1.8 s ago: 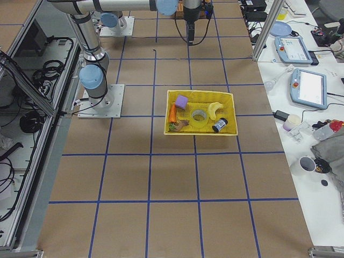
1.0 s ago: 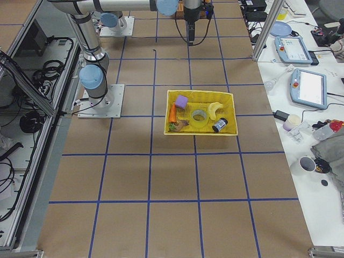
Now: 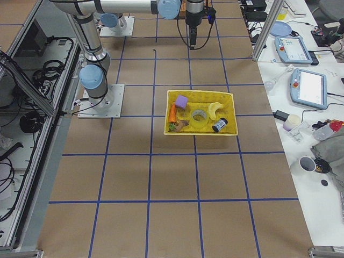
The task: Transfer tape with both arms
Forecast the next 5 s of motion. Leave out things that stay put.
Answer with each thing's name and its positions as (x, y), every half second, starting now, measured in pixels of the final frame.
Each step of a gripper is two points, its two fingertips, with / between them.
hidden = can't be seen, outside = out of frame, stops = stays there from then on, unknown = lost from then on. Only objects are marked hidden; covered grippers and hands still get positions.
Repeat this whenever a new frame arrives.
yellow tape roll: (199, 118) (199, 118) (199, 118) (199, 118) (199, 118) (199, 118) (199, 118) (201, 112) (207, 97) (213, 83) (215, 72)
robot's right gripper: (191, 39)/(192, 49) (192, 40)/(192, 50) (195, 48)/(196, 59) (200, 71)/(203, 84) (204, 102)/(210, 115) (201, 115)/(206, 125) (200, 120)/(203, 126) (202, 121)/(204, 124) (211, 109)/(213, 111) (218, 86)/(220, 88) (220, 69)/(221, 72)

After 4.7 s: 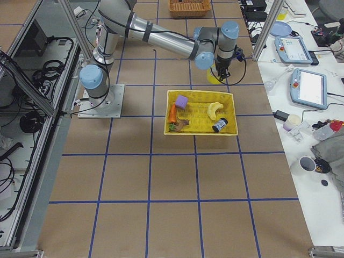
yellow tape roll: (216, 76) (214, 69) (211, 62) (210, 58) (210, 58) (210, 58) (210, 58) (210, 58) (209, 57) stops
robot's left gripper: outside/(181, 2) outside/(181, 2) outside/(181, 2) outside/(181, 2) outside/(187, 3) (198, 7)/(198, 13) (206, 25)/(207, 30) (212, 38)/(213, 42) (210, 47)/(211, 52) (208, 51)/(209, 55) (207, 51)/(208, 53)
robot's right gripper: (219, 78)/(221, 80) (218, 64)/(219, 67) (213, 59)/(213, 61) (211, 54)/(213, 61) (210, 43)/(212, 52) (202, 42)/(203, 51) (190, 40)/(191, 50) (187, 37)/(188, 48) stops

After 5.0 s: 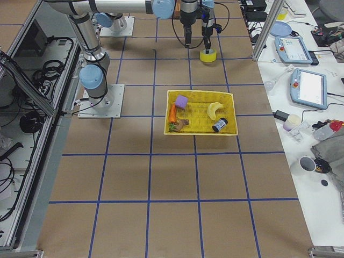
yellow tape roll: (208, 55) (207, 46) hidden hidden hidden hidden (183, 4) stops
robot's left gripper: (207, 51)/(208, 53) (206, 43)/(206, 44) (202, 20)/(202, 21) outside/(195, 0) outside outside outside/(185, 2) outside outside outside outside

